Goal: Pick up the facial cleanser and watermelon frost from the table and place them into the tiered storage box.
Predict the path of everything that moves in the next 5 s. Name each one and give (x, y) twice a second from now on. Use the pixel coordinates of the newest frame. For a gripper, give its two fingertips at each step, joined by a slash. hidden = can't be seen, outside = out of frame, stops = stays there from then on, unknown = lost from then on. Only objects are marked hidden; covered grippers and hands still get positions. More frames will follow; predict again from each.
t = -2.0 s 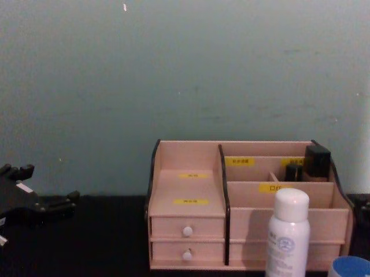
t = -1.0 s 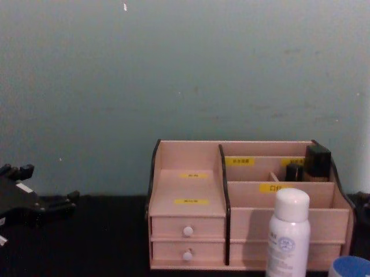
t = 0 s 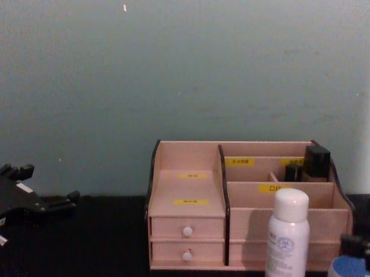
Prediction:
white spray bottle: (288, 247) (288, 247) (288, 247) (288, 247) (288, 247) (287, 248) (287, 248) (285, 181) (281, 135) (276, 123) (270, 129)
robot's right gripper: (344, 243)/outside (310, 268)/(333, 230) (285, 264)/(309, 230) (270, 252)/(296, 221) (272, 251)/(296, 222) (276, 245)/(291, 227) (276, 244)/(291, 225) (277, 174)/(291, 161) (273, 120)/(290, 109) (266, 114)/(284, 104) (258, 116)/(276, 107)

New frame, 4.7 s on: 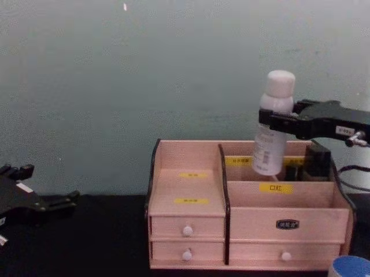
white spray bottle: (273, 123) (268, 133) (262, 142) (256, 152) (255, 158) (255, 162) stops
robot's right gripper: (264, 115)/(282, 106) (253, 119)/(271, 110) (246, 132)/(264, 124) (246, 146)/(263, 138) (246, 145)/(264, 138) (241, 148)/(270, 135) (252, 132)/(282, 119) (311, 140)/(341, 127) (348, 221)/outside (349, 264)/outside outside

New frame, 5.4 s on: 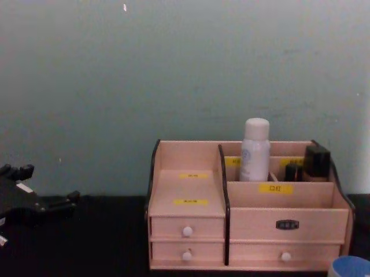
clear jar with blue lid: (349, 276) (349, 276) (349, 276) (347, 276) (334, 267) (289, 231) (230, 182) (201, 171) (195, 177) (193, 176) (192, 176)
robot's right gripper: outside outside outside/(369, 265) outside/(367, 267) (338, 273)/(357, 255) (282, 219)/(300, 203) (225, 173)/(244, 159) (197, 162)/(216, 150) (190, 168)/(209, 157) (187, 168)/(206, 157) (187, 168)/(206, 157)

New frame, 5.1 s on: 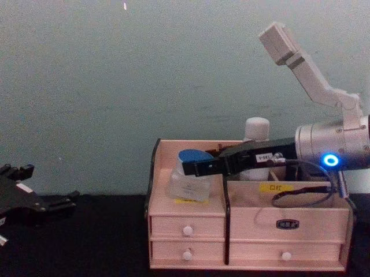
robot's right gripper: (187, 168)/(206, 157) (184, 171)/(210, 155) (193, 141)/(221, 127) (266, 154)/(293, 138) outside outside outside stops

